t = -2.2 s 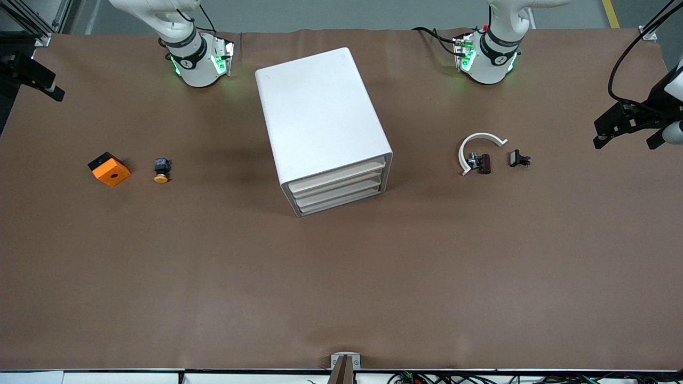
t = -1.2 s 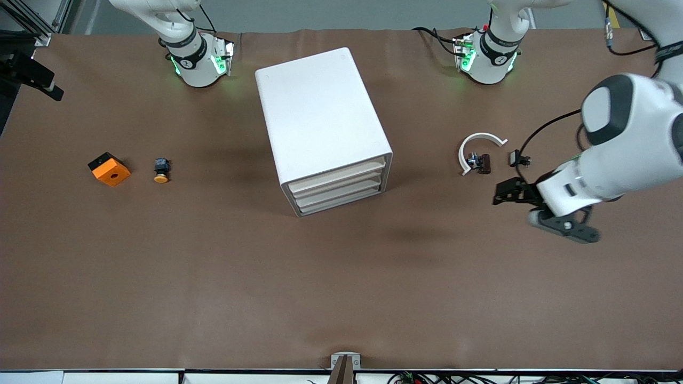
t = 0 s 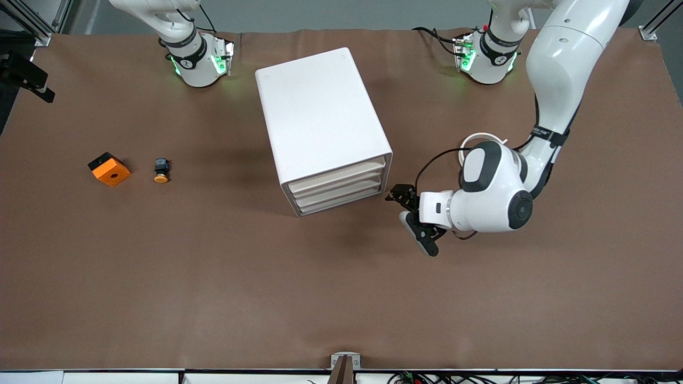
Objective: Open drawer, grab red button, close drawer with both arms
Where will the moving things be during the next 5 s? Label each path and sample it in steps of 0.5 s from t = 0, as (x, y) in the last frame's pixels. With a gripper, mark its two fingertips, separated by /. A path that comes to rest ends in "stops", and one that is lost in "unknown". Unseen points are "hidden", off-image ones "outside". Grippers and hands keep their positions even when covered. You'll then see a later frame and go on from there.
white drawer: (324, 146) (324, 146) (324, 146) (324, 146) (324, 146) (324, 146) (324, 146) (324, 146) (324, 146) (327, 155) (334, 177)
robot's left gripper: (386, 198)/(403, 222) (361, 185)/(375, 208) (359, 180)/(372, 201) (364, 175)/(373, 193) (362, 178)/(369, 192) (360, 181)/(363, 187) (358, 179)/(361, 186) (354, 175)/(357, 181) (354, 177)/(356, 180) (358, 191)/(360, 193) (363, 212)/(365, 216)

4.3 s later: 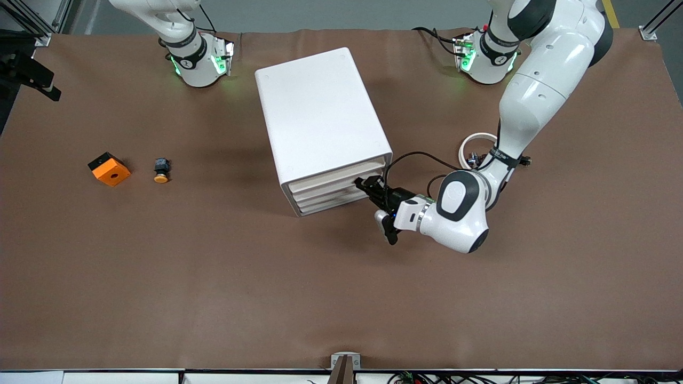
white drawer: (324, 146) (332, 169) (338, 186) (344, 203) (350, 220) stops
red push button: hidden (334, 180) (339, 194) (346, 210) (352, 226) stops
robot's left gripper: (356, 180)/(357, 183) (361, 205)/(363, 208) (370, 228)/(372, 231) (382, 252)/(384, 255) (385, 259)/(387, 262) (384, 263)/(398, 277) (400, 270)/(419, 289) (446, 258)/(472, 277) (519, 238)/(559, 254) (585, 200)/(633, 209) (604, 169)/(655, 170)
robot's right gripper: (10, 95)/(58, 97) (10, 95)/(58, 97) (10, 95)/(58, 97) (6, 96)/(54, 98) (40, 134)/(83, 135) (44, 155)/(87, 154) (56, 165)/(93, 171) (156, 158)/(178, 188) (252, 184)/(258, 222) (299, 202)/(299, 239) (336, 207)/(338, 242)

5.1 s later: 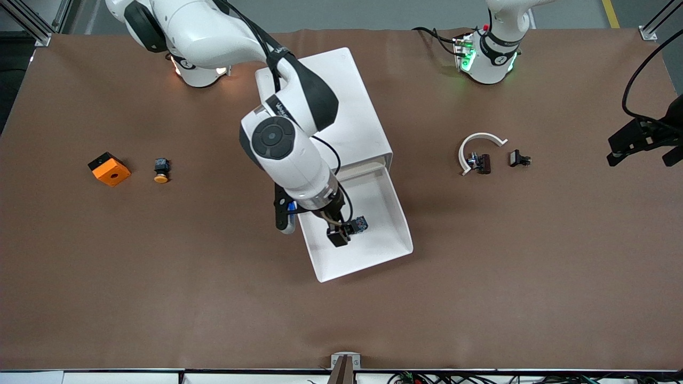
red push button: (352, 226) (352, 226) (352, 226) (353, 228) (356, 229) (341, 228) (311, 224) (251, 223) (195, 213) (178, 205) (181, 195)
robot's left gripper: (611, 163)/(662, 163) (610, 155)/(660, 155) (595, 158)/(642, 159) (604, 155)/(652, 155) stops
robot's right gripper: (341, 206)/(346, 239) (345, 205)/(357, 235) (347, 214)/(359, 242) (347, 218)/(359, 246) (359, 225)/(364, 238) (354, 227)/(356, 243) (314, 219)/(320, 236) (253, 216)/(265, 225) (190, 208)/(206, 208) (173, 211)/(189, 209) (174, 196)/(189, 194)

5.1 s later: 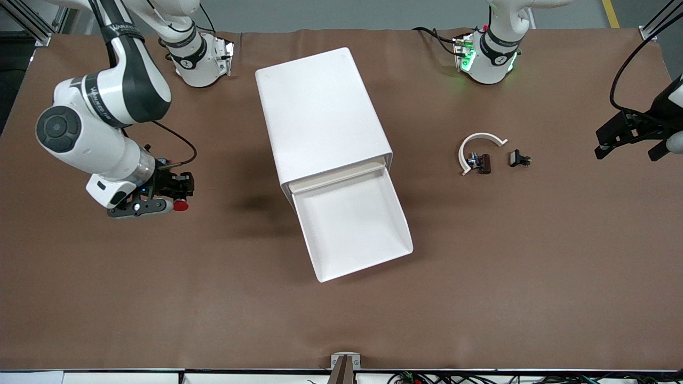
white drawer: (350, 220) (350, 220) (350, 220) (350, 220) (350, 220) (350, 220) (350, 220) (350, 220) (350, 220) (345, 206) (338, 186)
red push button: (182, 193) (178, 182) (185, 176) (185, 173) stops
robot's left gripper: (599, 155)/(649, 157) (599, 156)/(648, 158) (598, 156)/(647, 158) (545, 178)/(586, 184) (487, 231)/(523, 235) (451, 278)/(483, 276) (425, 294)/(444, 291) (403, 284)/(404, 284) (391, 276)/(391, 276) (369, 261)/(370, 261) (346, 240)/(347, 240)
robot's right gripper: (175, 195)/(190, 193) (170, 183)/(184, 182) (178, 177)/(191, 176) (179, 172)/(191, 172) (184, 170)/(195, 170) (185, 169)/(196, 169) (181, 169)/(192, 169) (183, 169)/(194, 169) (173, 165)/(194, 165) (134, 160)/(162, 161) (98, 149)/(134, 150)

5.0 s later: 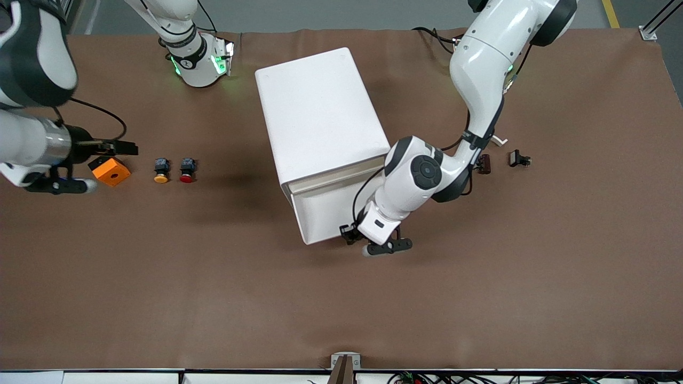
white drawer: (338, 188) (332, 169) (326, 150) stops
robot's left gripper: (348, 242)/(348, 242) (329, 222)/(330, 222) (323, 210)/(323, 210) (318, 204)/(318, 204) (318, 212)/(331, 210) (350, 244)/(379, 239) (439, 233)/(471, 231) (552, 195)/(587, 197) (606, 167)/(651, 168) (618, 140)/(668, 141) (608, 143)/(655, 144)
robot's right gripper: (101, 150)/(136, 151) (54, 137)/(94, 140) (53, 128)/(92, 139) (38, 133)/(81, 134) (31, 126)/(77, 128) (28, 110)/(74, 111) (30, 98)/(73, 100) (28, 101)/(71, 103) (29, 105)/(72, 104) (23, 107)/(68, 106) (20, 106)/(65, 107)

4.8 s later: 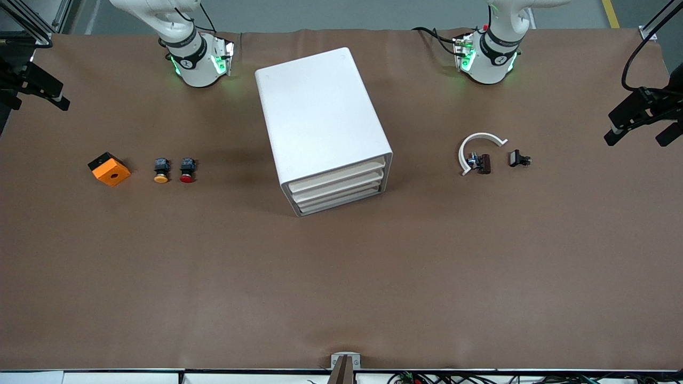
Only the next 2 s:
robot's left gripper: (609, 142)/(657, 143) (611, 144)/(658, 144) (607, 141)/(654, 142) (601, 138)/(648, 139) (595, 133)/(641, 134)

